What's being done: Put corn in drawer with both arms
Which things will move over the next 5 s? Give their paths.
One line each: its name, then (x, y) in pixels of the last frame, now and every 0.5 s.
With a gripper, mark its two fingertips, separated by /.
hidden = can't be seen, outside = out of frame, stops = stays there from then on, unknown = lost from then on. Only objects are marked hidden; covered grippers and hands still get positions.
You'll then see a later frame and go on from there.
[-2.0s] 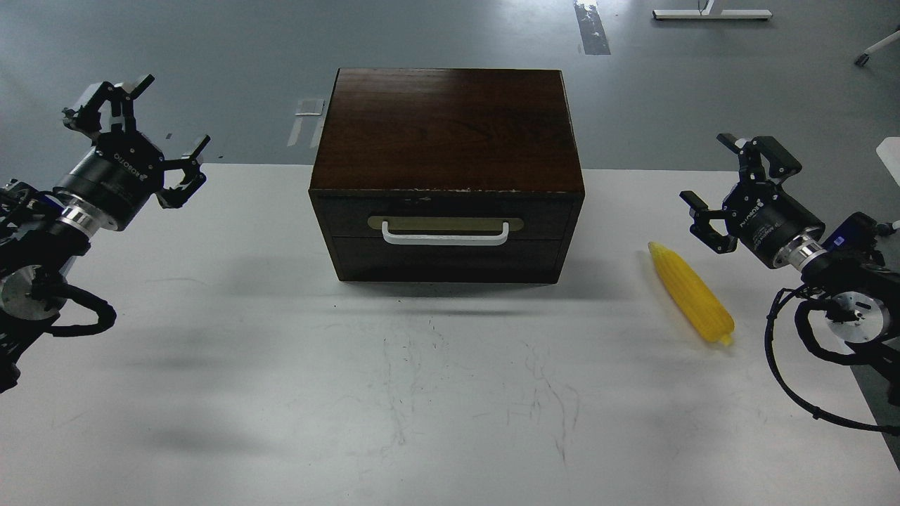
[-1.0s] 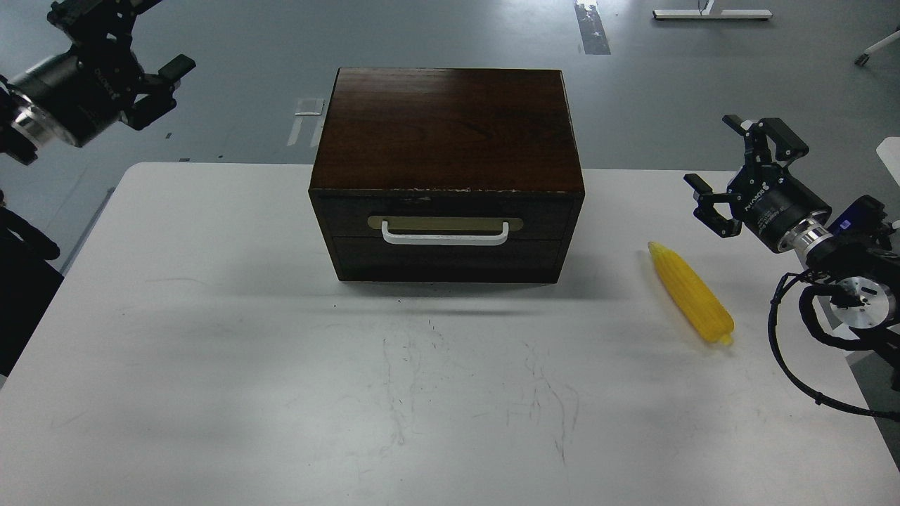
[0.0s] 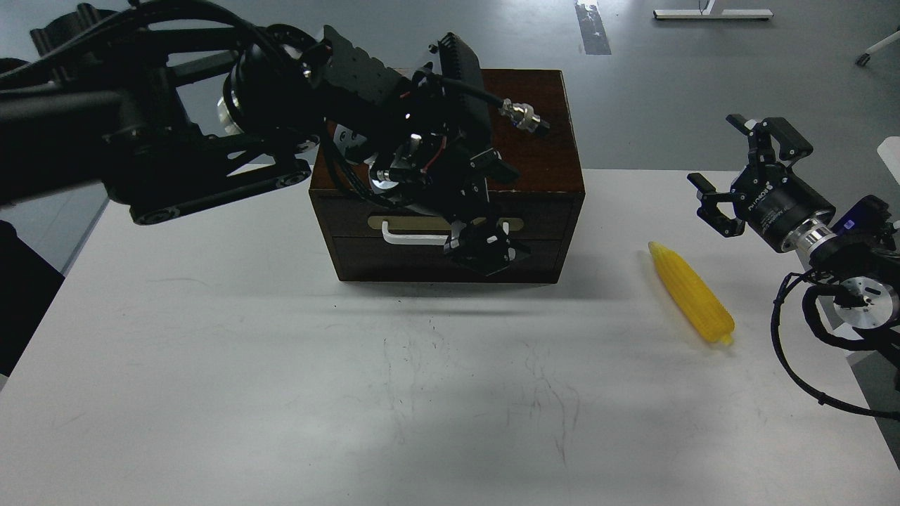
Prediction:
wooden drawer with white handle: (446, 221) (446, 221) (446, 221) (446, 221) (446, 221) (446, 223) (446, 226) (446, 247) (446, 261) stops
robot's left gripper: (520, 254)/(509, 184) (475, 262)/(470, 198) (462, 279)/(457, 216) (460, 283)/(455, 221) (452, 289)/(448, 228) (452, 297)/(448, 237) (454, 325)/(456, 262) (462, 367)/(472, 301) (461, 381)/(474, 313) (479, 349)/(490, 277) (548, 96)/(505, 95)
robot's right gripper: (733, 118)/(694, 172) (737, 117)/(698, 171) (739, 115)/(700, 169) (739, 118)/(700, 172) (739, 119)/(700, 172) (739, 119)/(700, 172) (739, 121)/(700, 174) (738, 120)/(700, 174) (744, 118)/(704, 172) (743, 119)/(704, 173) (751, 118)/(711, 172)

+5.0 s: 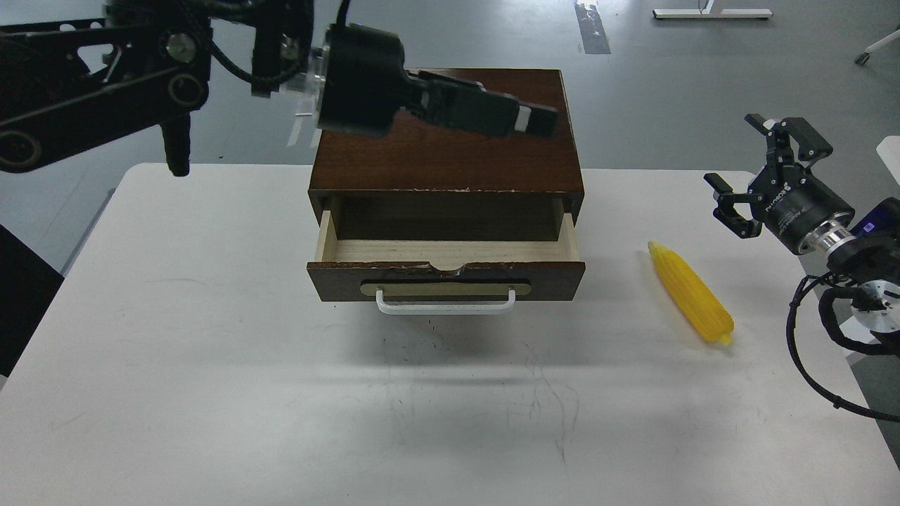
yellow corn cob: (692, 292) (692, 292) (692, 292) (692, 292) (692, 292) (692, 292) (689, 275) (608, 138) (419, 152) (408, 219) (423, 232)
robot's left gripper: (554, 114)/(511, 105) outside/(294, 68) (192, 72)/(235, 133) (212, 88)/(254, 146) (212, 87)/(253, 145) (209, 87)/(250, 145) (206, 86)/(248, 144) (204, 82)/(246, 141) (174, 75)/(218, 134) (157, 70)/(203, 131) (158, 71)/(204, 131)
robot's right gripper: (751, 118)/(711, 172) (769, 118)/(729, 173) (747, 129)/(739, 182) (706, 203)/(745, 214) (681, 276)/(726, 269) (685, 297)/(719, 289) (706, 302)/(707, 302) (613, 139)/(615, 138) (444, 169)/(445, 167) (447, 230)/(448, 220) (455, 255)/(459, 215)

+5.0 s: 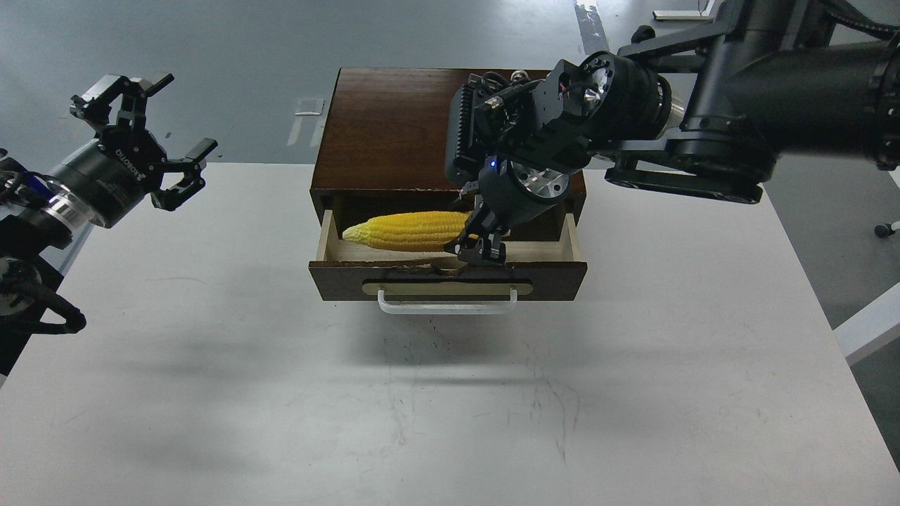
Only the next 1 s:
yellow corn cob: (423, 232) (443, 253) (445, 251)
robot's right gripper: (455, 255)/(459, 215) (447, 248)/(453, 198) (406, 83)/(454, 72)

